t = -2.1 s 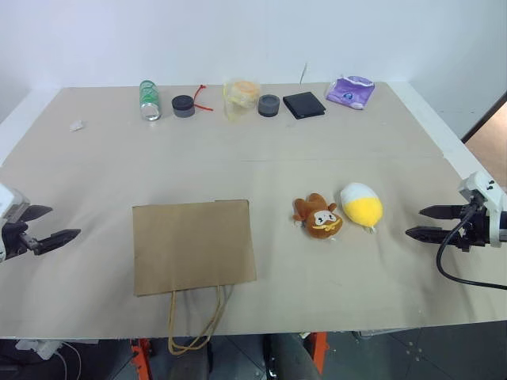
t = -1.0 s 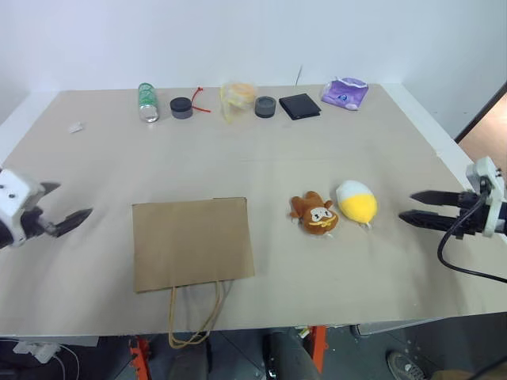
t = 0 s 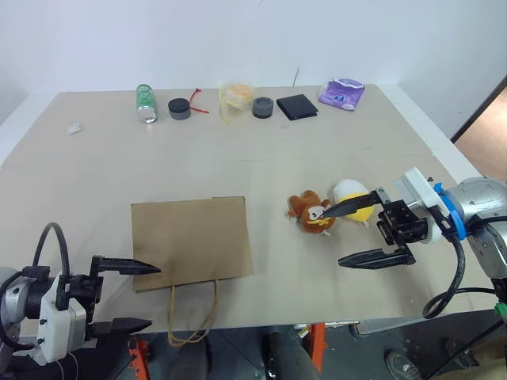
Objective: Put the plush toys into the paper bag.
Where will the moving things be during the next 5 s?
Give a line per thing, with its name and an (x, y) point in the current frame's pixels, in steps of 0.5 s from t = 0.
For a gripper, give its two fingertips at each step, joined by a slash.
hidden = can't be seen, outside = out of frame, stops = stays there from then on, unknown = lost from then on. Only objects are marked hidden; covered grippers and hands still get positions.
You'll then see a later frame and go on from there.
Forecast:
brown paper bag: (192, 244) (191, 245) (191, 245) (191, 245) (191, 244) (192, 224) (193, 201) (193, 201) (176, 212) (170, 208) (173, 213)
left gripper: (162, 271)/(153, 322) (177, 275)/(166, 324) (191, 279)/(177, 325) (194, 287)/(186, 316) (197, 297)/(196, 304) (202, 252)/(202, 257) (208, 196)/(210, 200) (213, 198)/(213, 203) (210, 192)/(208, 199) (193, 183)/(193, 189) (209, 196)/(207, 202)
right gripper: (321, 215)/(337, 262) (320, 217)/(336, 264) (318, 219)/(335, 266) (318, 219)/(334, 265) (318, 219)/(334, 264) (288, 212)/(295, 238) (250, 203)/(247, 207) (216, 206)/(215, 210) (228, 203)/(226, 206) (238, 211)/(235, 214) (200, 207)/(198, 211)

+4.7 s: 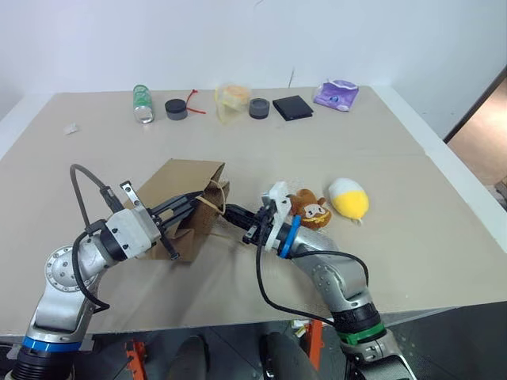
brown paper bag: (174, 211) (172, 215) (176, 205) (175, 205) (167, 202) (161, 198) (161, 198) (158, 200) (155, 200) (155, 201) (159, 204)
yellow and white plush toy: (349, 199) (347, 199) (347, 199) (347, 199) (347, 199) (348, 199) (349, 199) (346, 196) (339, 184) (287, 207) (229, 221)
left gripper: (203, 192)/(201, 198) (212, 199)/(211, 204) (193, 160)/(193, 166) (187, 162)/(187, 168) (187, 180)/(188, 185) (183, 185)/(185, 190) (178, 190)/(180, 195) (174, 195)/(176, 200) (171, 192)/(172, 197) (170, 184)/(172, 189) (178, 184)/(179, 190)
right gripper: (217, 206)/(215, 210) (189, 208)/(186, 212) (184, 209)/(182, 214) (189, 213)/(187, 217) (226, 197)/(214, 211) (284, 174)/(263, 190) (332, 169)/(309, 179) (362, 170)/(339, 176) (345, 171)/(334, 176) (288, 198)/(283, 202) (229, 212)/(225, 216)

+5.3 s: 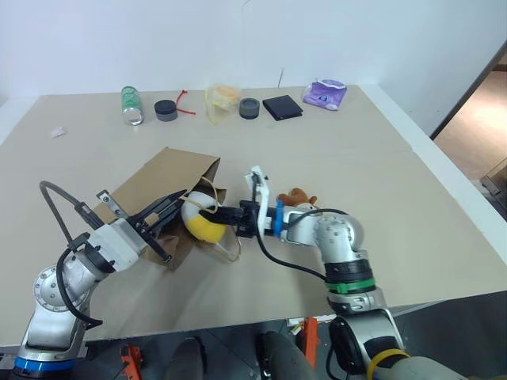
brown paper bag: (162, 206) (163, 207) (162, 207) (161, 207) (159, 207) (156, 207) (153, 207) (148, 211) (149, 212) (148, 212) (155, 207)
yellow and white plush toy: (203, 218) (188, 216) (179, 216) (171, 216) (171, 216) (170, 215) (162, 215) (162, 218) (164, 218) (164, 218) (170, 212)
brown plush toy: (299, 209) (297, 209) (295, 208) (293, 209) (267, 209) (225, 207) (186, 207) (185, 210) (191, 209) (191, 209) (194, 200)
left gripper: (186, 190)/(187, 196) (188, 189)/(190, 194) (188, 188)/(189, 194) (187, 187)/(188, 193) (186, 185)/(187, 191) (185, 184)/(185, 190) (191, 187)/(192, 192) (190, 188)/(191, 193) (192, 187)/(193, 192) (192, 186)/(193, 192) (188, 180)/(189, 186)
right gripper: (204, 208)/(199, 212) (222, 198)/(213, 206) (259, 190)/(244, 203) (293, 188)/(275, 205) (274, 201)/(263, 211) (228, 203)/(223, 207) (182, 199)/(177, 204) (179, 198)/(173, 207) (239, 205)/(225, 228) (256, 211)/(247, 245) (243, 195)/(237, 220)

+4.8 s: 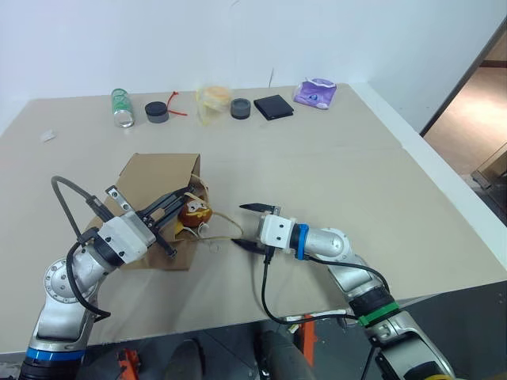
brown paper bag: (149, 212) (164, 200) (173, 193) (171, 193) (170, 194) (170, 194) (169, 194) (163, 193) (165, 194) (165, 194) (170, 195)
yellow and white plush toy: (165, 218) (178, 203) (185, 197) (180, 201) (178, 205) (177, 208) (175, 207) hidden hidden hidden hidden
brown plush toy: (192, 209) (197, 186) (198, 171) (190, 173) (187, 175) (186, 176) (184, 177) hidden hidden (176, 169) hidden
left gripper: (193, 187)/(193, 192) (182, 169)/(183, 175) (157, 153)/(161, 158) (124, 153)/(129, 156) (94, 162)/(123, 169) (78, 181)/(127, 194) (128, 207)/(170, 223) (129, 204)/(172, 217) (139, 205)/(183, 212) (142, 205)/(181, 213) (151, 203)/(173, 207)
right gripper: (238, 206)/(231, 239) (250, 178)/(246, 190) (253, 151)/(247, 163) (239, 143)/(226, 172) (233, 165)/(224, 186) (225, 194)/(223, 200) (186, 203)/(185, 207) (167, 201)/(166, 206) (166, 195)/(164, 200) (163, 188)/(162, 193) (165, 185)/(163, 189)

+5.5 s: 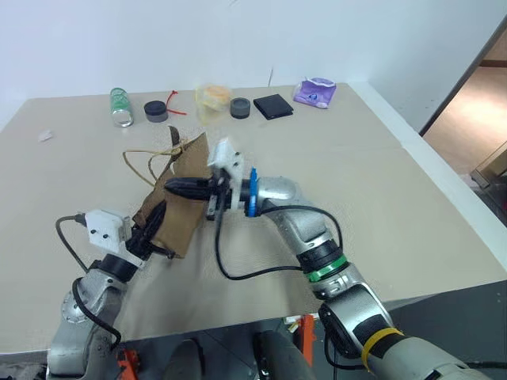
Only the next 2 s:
brown paper bag: (176, 196) (205, 228) (210, 227) (210, 222) (209, 222)
left gripper: (161, 201)/(166, 201) (181, 228)/(185, 230) (183, 226)/(191, 240) (156, 184)/(171, 205) (105, 160)/(130, 176)
right gripper: (166, 182)/(164, 186) (248, 163)/(246, 166) (263, 172)/(262, 175) (280, 161)/(278, 168) (308, 155)/(302, 173)

